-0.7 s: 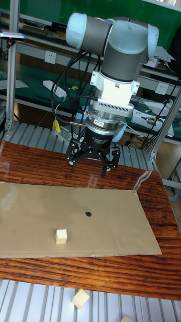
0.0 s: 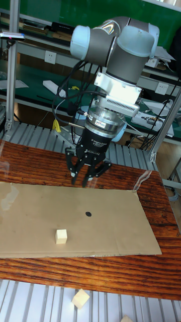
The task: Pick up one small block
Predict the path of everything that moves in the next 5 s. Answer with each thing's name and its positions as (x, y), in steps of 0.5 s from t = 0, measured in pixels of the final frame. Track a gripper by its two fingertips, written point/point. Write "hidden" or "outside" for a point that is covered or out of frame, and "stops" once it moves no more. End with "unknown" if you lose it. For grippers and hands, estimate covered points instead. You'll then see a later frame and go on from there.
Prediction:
small wooden cube: (61, 237) (61, 237) (61, 237) (61, 237) (61, 237) (61, 237) (61, 237) (61, 237) (61, 237) (61, 234) (61, 223)
black two-finger gripper: (73, 184)/(84, 187) (72, 189)/(76, 190) (69, 192)/(72, 192) (65, 195)/(70, 196) (61, 201)/(70, 201) (56, 207)/(71, 207) (54, 217)/(72, 217) (53, 231)/(72, 230) (53, 240)/(71, 239) (56, 239)/(68, 239) (55, 228)/(68, 228)

